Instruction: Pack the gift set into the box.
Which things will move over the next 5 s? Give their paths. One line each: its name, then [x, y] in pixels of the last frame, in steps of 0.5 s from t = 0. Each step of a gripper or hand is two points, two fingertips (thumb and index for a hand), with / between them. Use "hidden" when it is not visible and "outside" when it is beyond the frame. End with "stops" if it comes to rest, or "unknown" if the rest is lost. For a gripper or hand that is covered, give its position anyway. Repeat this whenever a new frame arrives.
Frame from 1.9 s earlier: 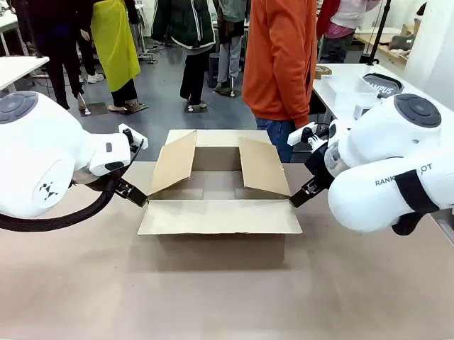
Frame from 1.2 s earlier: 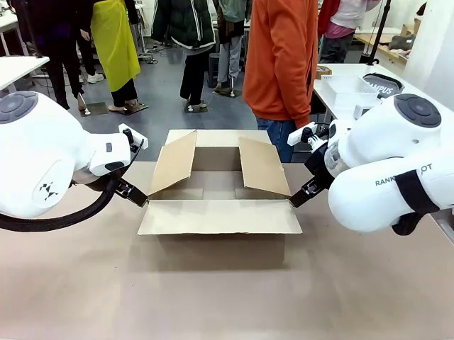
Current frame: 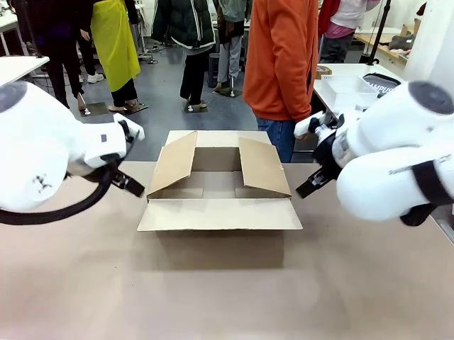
white digital clock: [371, 112] [371, 112] [370, 110] [367, 108] [365, 105] [353, 89] hidden hidden hidden hidden hidden
hand on the left: [308, 137]/[299, 140] [308, 137]/[298, 139] [324, 129]/[315, 133] [352, 117]/[343, 123] [379, 105]/[372, 114] [367, 87]/[362, 94] [367, 86]/[367, 92] outside outside outside outside
robot's left gripper: [141, 197]/[116, 182] [109, 147]/[82, 135] outside outside outside [82, 180]/[74, 183] [68, 175]/[60, 180] [156, 149]/[136, 151] [195, 137]/[165, 133] [205, 144]/[176, 142] [198, 156]/[169, 152]
robot's right gripper: [321, 179]/[297, 195] [381, 157]/[354, 171] outside outside outside [362, 154]/[334, 142] [337, 157]/[307, 148] [281, 156]/[251, 159] [293, 160]/[263, 161] [300, 159]/[270, 158] [298, 160]/[269, 160]

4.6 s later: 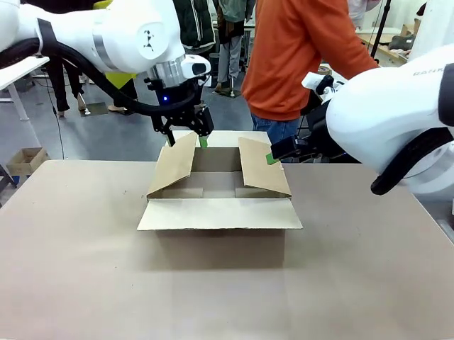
robot's left gripper: [204, 148]/[175, 145] [199, 157]/[169, 153] [201, 161]/[170, 156] [197, 161]/[165, 156] [186, 146]/[153, 140] [154, 141]/[119, 137] [136, 142]/[104, 146] [131, 155]/[104, 165] stops
robot's right gripper: [298, 160]/[269, 160] [298, 160]/[269, 160] [298, 160]/[269, 160] [298, 160]/[269, 160] [298, 160]/[269, 160] [298, 160]/[269, 160] [298, 160]/[269, 160] [298, 160]/[269, 159] [293, 163]/[264, 163] [267, 151]/[236, 154] [276, 152]/[245, 160]

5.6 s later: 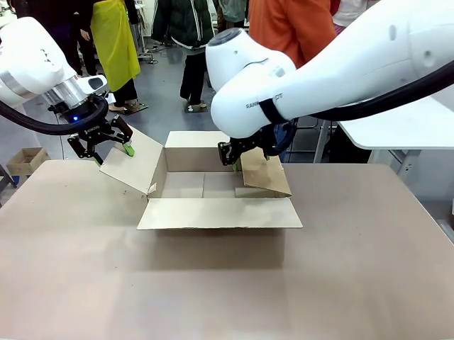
white plastic basket: hidden hidden hidden [345, 76] [342, 77] [329, 88] [313, 96] [292, 93] [253, 119] [214, 146] [216, 178]
grey zippered pencil case: hidden hidden hidden [352, 66] [344, 67] [331, 79] [315, 89] [298, 86] [260, 112] [223, 138] [224, 173]
white digital clock: hidden hidden hidden hidden hidden [317, 89] [293, 96] [267, 91] [222, 115] [177, 140] [179, 174]
hand on the left: outside outside outside [350, 74]/[350, 82] [342, 74]/[339, 82] [318, 85]/[316, 93] [288, 89]/[289, 99] [257, 79]/[258, 93] [214, 101]/[208, 114] [172, 122]/[157, 135] [189, 137]/[166, 150]
hand on the right: outside outside outside [333, 59]/[340, 61] [333, 59]/[341, 60] [334, 68]/[343, 71] [328, 76]/[336, 81] [323, 76]/[331, 85] [296, 102]/[302, 112] [268, 127]/[274, 140] [259, 139]/[270, 155]
robot's right gripper: [266, 159]/[237, 170] [272, 154]/[243, 165] [299, 134]/[266, 141] [324, 147]/[293, 144] [327, 162]/[301, 155] [330, 159]/[302, 153] stops

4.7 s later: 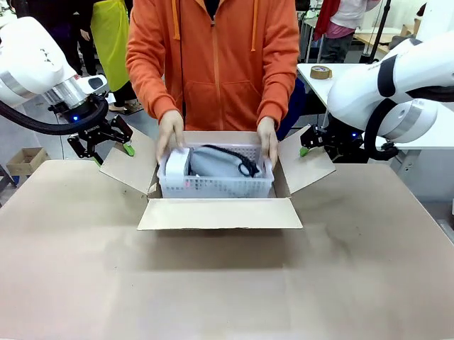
brown cardboard box: [220, 186] [220, 186] [220, 186] [220, 186] [220, 186] [220, 186] [220, 186] [220, 186] [220, 186] [219, 187] [222, 197]
white plastic basket: [216, 172] [216, 182] [216, 182] [216, 182] [216, 182] [216, 182] [216, 182] [216, 182] hidden hidden hidden
grey zippered pencil case: [223, 164] [224, 179] [224, 179] [224, 179] [224, 179] [224, 179] [224, 179] [224, 179] hidden hidden hidden
white digital clock: [177, 166] [180, 178] [180, 178] [180, 178] [180, 178] [180, 178] hidden hidden hidden hidden hidden
hand on the left: [181, 147]/[158, 161] [194, 130]/[171, 143] outside outside [159, 150]/[153, 160] [166, 144]/[160, 155] [170, 163]/[165, 177] [160, 182]/[153, 203] [164, 167]/[166, 186] [181, 168]/[174, 191] [192, 162]/[172, 183]
hand on the right: [265, 154]/[273, 168] [254, 130]/[267, 147] outside [270, 145]/[275, 151] [279, 138]/[285, 144] [281, 129]/[286, 141] [271, 139]/[275, 147] [259, 144]/[275, 155] [259, 146]/[276, 155] [258, 151]/[268, 151] [255, 169]/[270, 177]
robot's left gripper: [132, 155]/[104, 165] [132, 155]/[104, 165] [132, 153]/[105, 165] [32, 105]/[39, 135] outside/[24, 142] outside/[19, 137] stops
robot's right gripper: [330, 160]/[302, 153] [330, 160]/[302, 153] [329, 159]/[302, 152] [387, 108]/[386, 75] [411, 128]/[423, 93] [412, 115]/[425, 79] stops

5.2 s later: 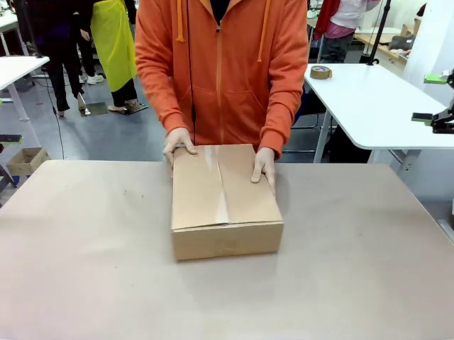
hand on the left: [195, 152]/[172, 169] [196, 154]/[173, 168] [197, 155]/[173, 169] [197, 156]/[173, 169] [197, 156]/[173, 169] [198, 156]/[173, 168] [198, 156]/[172, 168] [198, 156]/[174, 166] [199, 154]/[178, 163] [201, 151]/[184, 158] [202, 148]/[190, 153]
hand on the right: [255, 181]/[274, 195] [255, 188]/[274, 208] [251, 165]/[266, 183] [250, 159]/[265, 176] [250, 158]/[265, 174] [250, 158]/[265, 173] [250, 158]/[265, 172] [250, 158]/[264, 171] [249, 156]/[261, 167] [248, 152]/[257, 160] [246, 148]/[253, 153]
robot's left gripper: outside/[20, 138] outside/[20, 138] [92, 127]/[111, 147] [113, 147]/[133, 164] [148, 146]/[161, 142] [171, 165]/[176, 141] [172, 168]/[177, 144] [192, 187]/[194, 163] [200, 195]/[202, 170] stops
robot's right gripper: [412, 117]/[424, 80] [412, 117]/[424, 80] [309, 137]/[315, 112] [281, 161]/[291, 138] [245, 160]/[255, 164] [251, 151]/[257, 175] [252, 152]/[256, 175] [241, 170]/[245, 191] [235, 171]/[238, 192] stops

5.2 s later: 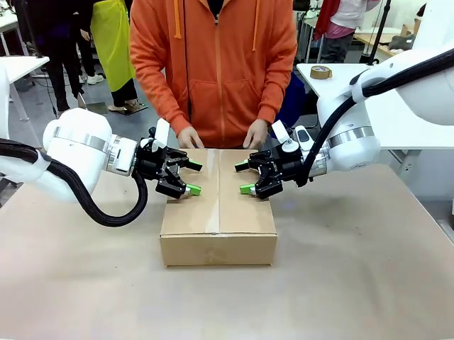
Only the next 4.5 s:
brown tape roll: [321, 72] [321, 72] [322, 71] [314, 72] [270, 80] [241, 88] [235, 99] [229, 109] [226, 124] [224, 130]
hand on the left: [203, 147]/[192, 152] [230, 139]/[221, 145] [257, 131]/[249, 139] [274, 120]/[268, 130] [249, 98]/[249, 105] [233, 103]/[234, 109] [229, 148]/[228, 155] [226, 193]/[221, 202] [224, 238]/[219, 245] [227, 251]/[220, 256]
hand on the right: [245, 147]/[251, 150] [271, 117]/[278, 120] [296, 86]/[305, 89] [309, 64]/[319, 68] [270, 72]/[281, 83] [243, 81]/[255, 96] [236, 90]/[247, 106] [229, 100]/[239, 116] [226, 112]/[235, 130] [224, 118]/[234, 135]

